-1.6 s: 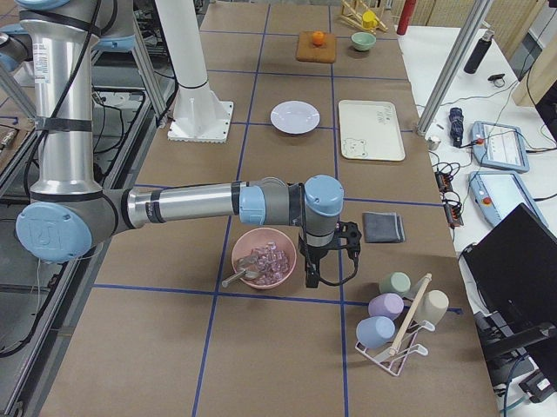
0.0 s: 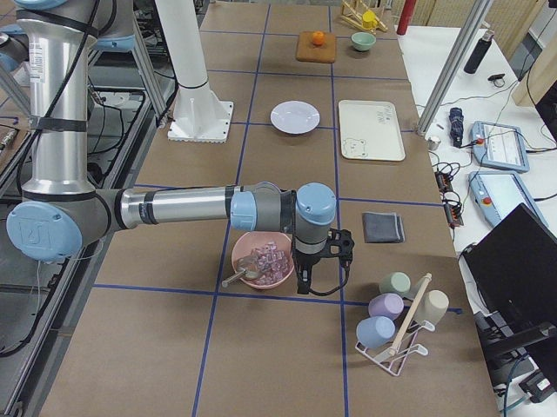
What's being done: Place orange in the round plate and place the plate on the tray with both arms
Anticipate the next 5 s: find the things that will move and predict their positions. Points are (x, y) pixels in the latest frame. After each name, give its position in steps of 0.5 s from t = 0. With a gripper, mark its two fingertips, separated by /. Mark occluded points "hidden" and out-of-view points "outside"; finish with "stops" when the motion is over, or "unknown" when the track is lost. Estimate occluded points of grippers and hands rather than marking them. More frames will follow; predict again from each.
orange: (319, 38) (319, 38) (319, 38) (319, 38) (319, 38) (319, 38) (319, 38) (319, 38) (325, 38) (331, 38) (338, 37)
robot's left gripper: outside outside (318, 8)/(318, 15) (315, 22)/(315, 29) (315, 29)/(315, 36) (316, 33)/(316, 40) (316, 34)/(316, 42) (316, 35)/(315, 42) (316, 36)/(316, 43) (320, 36)/(319, 42) (335, 34)/(335, 40)

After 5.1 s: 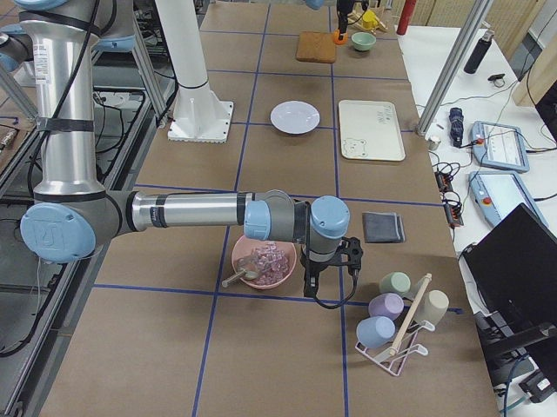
orange: (339, 37) (320, 68) (301, 99) (299, 105) (296, 110) (294, 116) (293, 116) hidden hidden hidden hidden
robot's left gripper: (337, 35)/(338, 42) (321, 64)/(325, 71) (300, 97)/(303, 105) (293, 109)/(296, 117) (292, 110)/(295, 119) (293, 113)/(296, 121) (297, 102)/(300, 112) (316, 76)/(320, 85) (334, 48)/(338, 59) (339, 33)/(342, 43) (343, 22)/(345, 34)
robot's right gripper: (309, 260)/(308, 291) (311, 258)/(309, 289) (312, 255)/(310, 285) (312, 252)/(311, 282) (313, 251)/(312, 281) (314, 250)/(313, 281) (318, 242)/(319, 272) (330, 195)/(334, 222) (333, 150)/(334, 171) (317, 127)/(313, 148) (311, 124)/(306, 144)

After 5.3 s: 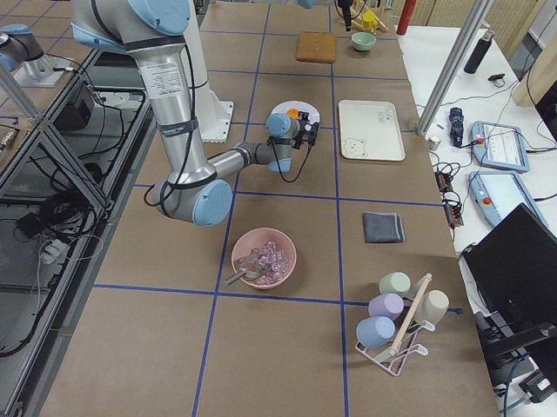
orange: (293, 116) (293, 116) (293, 116) (293, 116) (293, 116) (293, 116) (295, 115) (300, 112) (305, 109) (310, 102) (330, 100)
round white plate: (295, 117) (295, 117) (295, 117) (295, 117) (295, 117) (295, 117) (296, 116) (298, 113) (300, 110) (304, 103) (324, 100)
robot's right gripper: (308, 123)/(303, 143) (302, 120)/(297, 140) (301, 119)/(295, 138) (299, 118)/(293, 137) (297, 116)/(292, 135) (297, 117)/(291, 135) (297, 116)/(292, 135) (298, 118)/(294, 130) (298, 119)/(297, 121) (301, 112)/(300, 114) (317, 106)/(316, 108)

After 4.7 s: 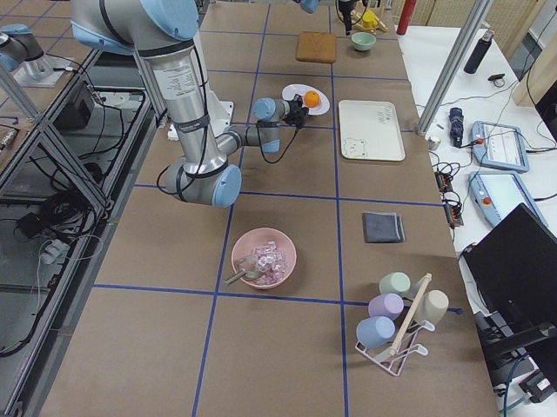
orange: (312, 99) (340, 101) (369, 102) (382, 115) (383, 123) (380, 123) (377, 124) (376, 124) hidden hidden hidden
round white plate: (305, 100) (334, 101) (363, 101) (376, 114) (376, 122) (373, 123) (369, 125) (367, 125) hidden hidden hidden
robot's left gripper: (343, 24)/(345, 35) (343, 24)/(345, 36) (344, 25)/(346, 37) (346, 25)/(348, 37) (346, 26)/(349, 37) (346, 26)/(349, 37) (346, 26)/(349, 37) (346, 25)/(349, 37) (345, 22)/(346, 33) (339, 12)/(339, 22) (330, 1)/(329, 10)
robot's right gripper: (304, 110)/(303, 111) (328, 105)/(328, 107) (357, 107)/(356, 109) (370, 123)/(369, 125) (370, 130)/(368, 132) (365, 128)/(363, 130) (361, 130)/(355, 142) (365, 131)/(358, 150) (361, 155)/(361, 174) (352, 203)/(361, 225) (324, 247)/(331, 275)

